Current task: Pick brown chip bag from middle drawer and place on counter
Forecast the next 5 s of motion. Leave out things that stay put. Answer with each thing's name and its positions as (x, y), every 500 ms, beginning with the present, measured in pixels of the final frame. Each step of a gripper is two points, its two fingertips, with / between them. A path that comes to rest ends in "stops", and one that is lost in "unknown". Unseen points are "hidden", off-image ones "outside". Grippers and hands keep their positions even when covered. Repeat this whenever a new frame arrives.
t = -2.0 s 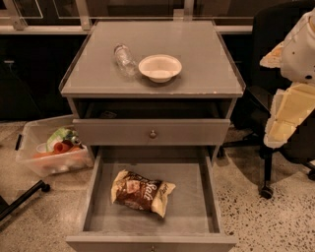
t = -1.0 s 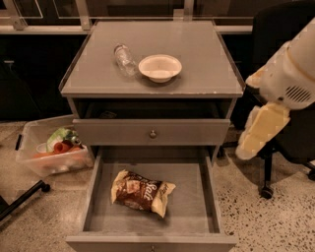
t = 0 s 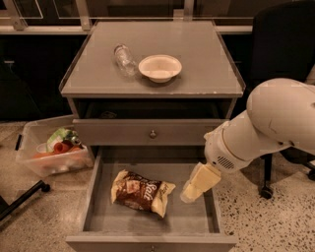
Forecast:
robot gripper with yellow fingers: (186, 199)/(205, 137) (178, 204)/(197, 145) (166, 218)/(183, 164) (161, 228)/(175, 176) (156, 226)/(170, 174) (144, 221)/(159, 172) (133, 213)/(150, 168) (127, 206)/(144, 166) (125, 208)/(142, 169) (126, 211)/(142, 175) (130, 206)/(141, 181)

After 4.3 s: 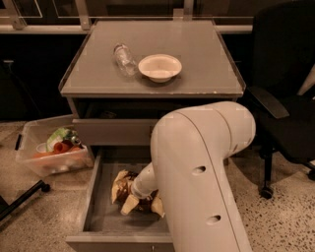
brown chip bag: (142, 193) (142, 193) (143, 193) (144, 194) (147, 197) (144, 189) (147, 163) (164, 136) (172, 123) (175, 111) (175, 70)
robot gripper with yellow fingers: (125, 212)/(142, 173) (128, 207)/(141, 179) (132, 203)/(140, 185) (137, 199)/(141, 190) (139, 203)/(144, 190) (137, 194)/(142, 180) (142, 172)/(146, 156) (163, 147)/(167, 127) (173, 135)/(177, 112) (178, 123)/(181, 99) (177, 84)/(181, 58)

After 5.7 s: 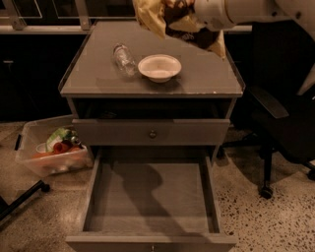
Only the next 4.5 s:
brown chip bag: (181, 15) (191, 7) (190, 12) (189, 15) (188, 23) (191, 35) (191, 45) (192, 48) stops
robot gripper with yellow fingers: (171, 26)/(176, 1) (179, 12)/(186, 0) (178, 16)/(188, 0) (177, 18)/(187, 2) (176, 24)/(187, 8) (180, 35)/(190, 23) (183, 44)/(193, 34) (184, 47)/(195, 37) (179, 50)/(206, 34) (174, 53)/(217, 31)

